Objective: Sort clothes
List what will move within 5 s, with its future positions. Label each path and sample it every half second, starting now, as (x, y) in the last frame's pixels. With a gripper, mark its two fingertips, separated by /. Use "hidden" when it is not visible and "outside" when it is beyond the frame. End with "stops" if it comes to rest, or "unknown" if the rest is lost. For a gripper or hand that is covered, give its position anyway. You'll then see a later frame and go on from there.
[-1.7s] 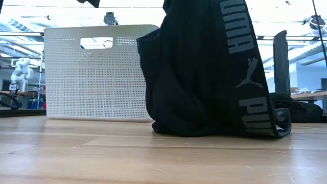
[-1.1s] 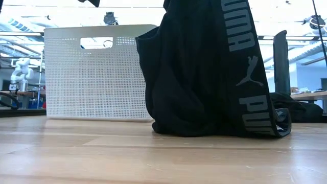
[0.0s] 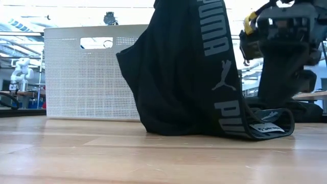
black Puma boxer briefs: (193, 66) (207, 46) (220, 26) (224, 9) (201, 3) (221, 11) (219, 64) (231, 77) (236, 93) (235, 112) (232, 112)
left gripper: outside outside outside outside outside outside outside outside (213, 54)/(217, 51) (202, 82)/(207, 79) (193, 50)/(208, 41)
right gripper: (260, 105)/(272, 106) outside outside outside outside outside (263, 2)/(266, 4) outside outside (235, 75)/(238, 77) (233, 85)/(236, 88)

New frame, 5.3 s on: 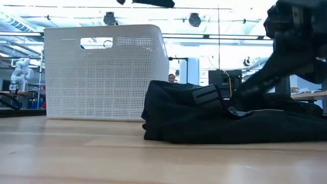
black Puma boxer briefs: (234, 117) (235, 117) (236, 119) (205, 117) (174, 115) (143, 111) (118, 111) (112, 123) (111, 128) (113, 129) (114, 130)
left gripper: (173, 7)/(183, 0) (169, 4)/(179, 0) (168, 7)/(179, 1) (135, 6)/(145, 1) (102, 4)/(110, 0) (84, 9)/(91, 0) (90, 21)/(94, 2) (93, 32)/(97, 9) (101, 50)/(100, 30) (112, 74)/(103, 61) (123, 98)/(105, 92)
right gripper: (229, 99)/(232, 102) (226, 106)/(230, 108) (292, 120)/(301, 121) (244, 104)/(252, 106) (196, 89)/(202, 92) (159, 64)/(163, 66) (140, 47)/(144, 50) (131, 97)/(136, 101) (128, 120)/(134, 125) (129, 124)/(136, 130) (130, 128)/(137, 136)

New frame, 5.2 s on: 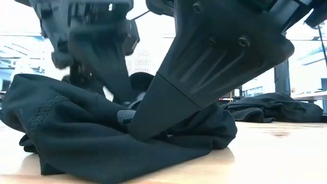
black Puma boxer briefs: (115, 130) (108, 129) (107, 127) (121, 97) (154, 26) (150, 3) (134, 30) hidden hidden hidden hidden
white plastic basket: (106, 73) (106, 73) (106, 73) (106, 73) (106, 73) (106, 73) (106, 73) (106, 73) (107, 72) (109, 70) (111, 68)
left gripper: (128, 107)/(106, 104) (104, 111)/(108, 106) (105, 109)/(110, 106) (105, 109)/(110, 106) outside outside (125, 32)/(128, 31) (112, 51)/(116, 49) (108, 59)/(115, 58) (114, 57)/(122, 56) (120, 55)/(130, 54)
right gripper: (131, 130)/(138, 139) (129, 129)/(136, 138) (142, 106)/(159, 115) (179, 17)/(230, 18) outside outside outside (268, 1)/(270, 2) (267, 1)/(270, 2) stops

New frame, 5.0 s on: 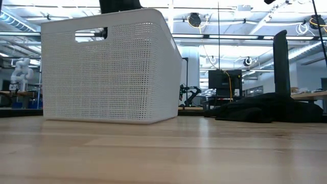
white plastic basket: (111, 68) (111, 68) (111, 68) (111, 68) (111, 68) (111, 68) (111, 68) (111, 68) (102, 69) (93, 70) (93, 70)
left gripper: (120, 55)/(130, 54) (120, 50)/(129, 49) (120, 45)/(128, 44) (119, 40)/(126, 39) (116, 34)/(123, 33) (111, 27)/(118, 26) outside outside outside outside outside
right gripper: (265, 2)/(269, 4) (261, 5)/(264, 8) (259, 8)/(262, 10) (258, 10)/(262, 12) (256, 17)/(263, 19) (254, 28)/(265, 28) (203, 47)/(209, 47) (182, 65)/(185, 66) (215, 69)/(217, 69) (247, 72)/(249, 72) (257, 78)/(260, 78)

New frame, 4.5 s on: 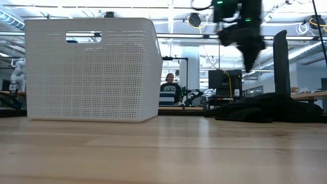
plain black garment: (268, 109) (268, 108) (269, 107) (269, 106) (274, 83) (267, 71) (252, 66) (256, 68) (258, 69) (254, 69) (254, 69)
left gripper: outside outside outside outside outside outside (217, 18)/(221, 10) (220, 33)/(225, 23) (220, 34)/(225, 24) (211, 45)/(217, 37) (217, 41)/(220, 37)
right gripper: (247, 72)/(249, 72) (257, 78)/(260, 78) (268, 84)/(271, 84) (278, 90)/(283, 90) outside outside outside outside outside outside outside

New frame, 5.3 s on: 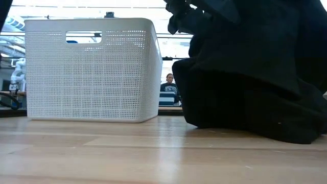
plain black garment: (254, 69) (260, 69) (262, 71) (232, 69) (210, 71) (209, 71) (209, 71) (205, 72) (204, 71) (211, 66) (222, 60)
left gripper: (224, 35)/(227, 32) (240, 6)/(243, 4) outside outside outside outside outside outside outside outside outside
right gripper: outside outside outside outside outside outside (273, 84)/(278, 91) (252, 95)/(255, 101) (255, 78)/(257, 82) outside outside

